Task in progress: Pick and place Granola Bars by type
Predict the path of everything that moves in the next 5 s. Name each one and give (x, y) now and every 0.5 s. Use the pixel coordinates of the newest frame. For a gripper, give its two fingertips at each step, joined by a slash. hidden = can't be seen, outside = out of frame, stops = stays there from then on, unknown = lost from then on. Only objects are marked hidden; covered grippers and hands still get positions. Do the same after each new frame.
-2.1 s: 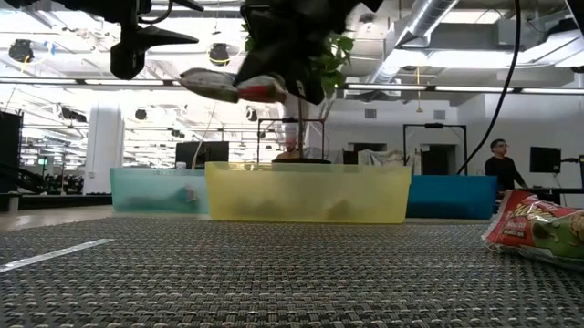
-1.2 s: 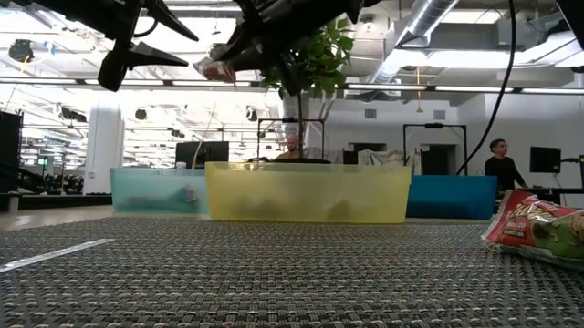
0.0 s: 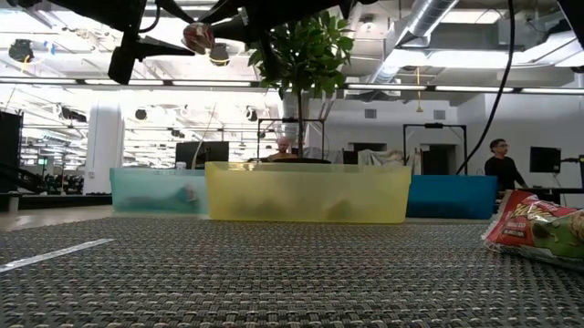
red and white granola bar: (198, 37) (197, 43) (197, 49) (194, 56) (185, 79) (189, 130) (182, 166) (172, 196) stops
robot's left gripper: (196, 52)/(203, 31) (197, 49)/(203, 33) (199, 44)/(201, 39) (195, 50)/(196, 46) (180, 65)/(182, 63) (178, 128)/(180, 125) (177, 147)/(181, 143) (174, 150)/(184, 141) (192, 136)/(200, 126) (211, 94)/(217, 81) (219, 60)/(224, 45)
robot's right gripper: (192, 31)/(193, 32) (193, 32)/(194, 33) (193, 32)/(193, 33) (201, 55)/(213, 74) (210, 68)/(228, 97) (204, 58)/(222, 88) (198, 46)/(217, 80) (200, 46)/(219, 80) (221, 55)/(239, 92) outside/(275, 56) outside/(400, 63)

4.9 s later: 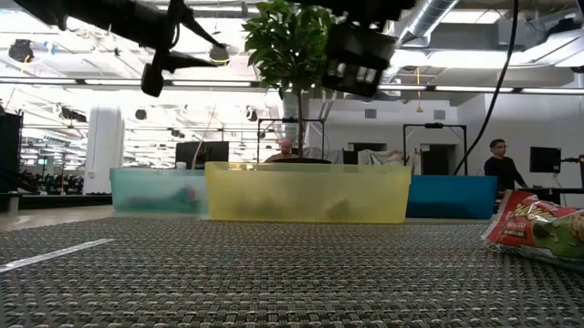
red and green granola bar: (544, 230) (544, 230) (544, 230) (544, 230) (546, 237) (544, 246) (364, 137) (243, 60) (209, 33) (188, 13) (186, 6)
robot's left gripper: (218, 65)/(223, 51) (221, 42)/(225, 24) (219, 18)/outside outside outside outside outside outside (198, 27)/(197, 0) (196, 41)/(196, 16) (205, 14)/outside
robot's right gripper: outside/(369, 50) (490, 18)/(478, 86) (524, 30)/(576, 75) (531, 181)/outside (580, 289)/outside outside (393, 192)/(396, 193) (218, 62)/(220, 64) (195, 34)/(195, 35) (184, 18)/(185, 19) (179, 10)/(179, 11)

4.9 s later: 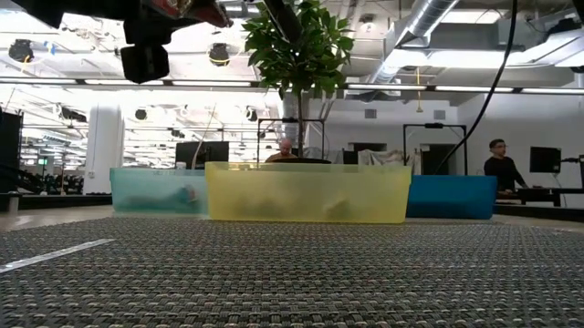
red and green granola bar: (187, 7) (182, 3) (179, 5) (178, 51) (176, 92) (170, 118) (152, 142) (155, 155) (155, 180) (155, 195) (155, 195)
robot's left gripper: (204, 17)/outside (205, 10)/outside (204, 13)/(204, 2) (196, 55)/(197, 47) (198, 96)/(200, 90) (183, 108)/(185, 106) (166, 136)/(166, 137) (178, 145)/(177, 147) (181, 150)/(178, 154) (182, 148)/(177, 155) (186, 116)/(188, 117)
robot's right gripper: (179, 10)/(180, 11) outside (170, 3)/(173, 8) outside/(184, 29) outside/(183, 22) outside/(194, 23) outside/(201, 27) outside/(202, 28) outside/(207, 33) outside/(207, 32) outside

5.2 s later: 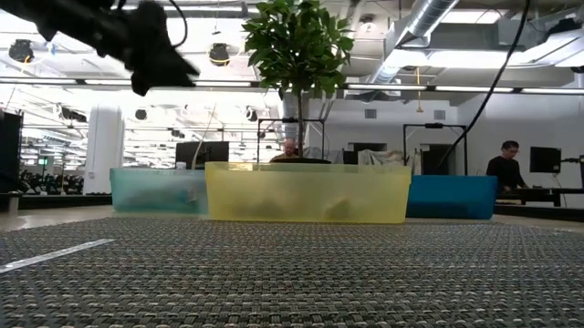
robot's left gripper: (195, 88)/(198, 80) (208, 44)/(210, 26) (207, 49)/(210, 31) (207, 49)/(210, 32) (207, 49)/(210, 31) (207, 47)/(210, 29) (208, 46)/(210, 28) (208, 43)/(209, 24) (207, 34)/(207, 14) (197, 43)/(193, 22) (154, 65)/(139, 43)
robot's right gripper: outside outside outside/(491, 3) outside outside outside outside (561, 15)/(525, 30) (541, 34)/(510, 45) (522, 40)/(496, 56) (522, 41)/(496, 56)

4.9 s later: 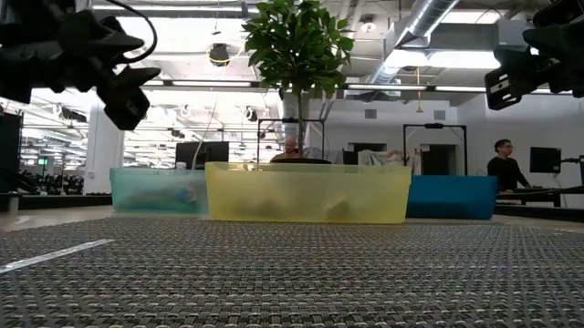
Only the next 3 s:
robot's left gripper: (160, 67)/(147, 44) (137, 27)/(115, 5) (130, 36)/(109, 16) (134, 58)/(115, 41) stops

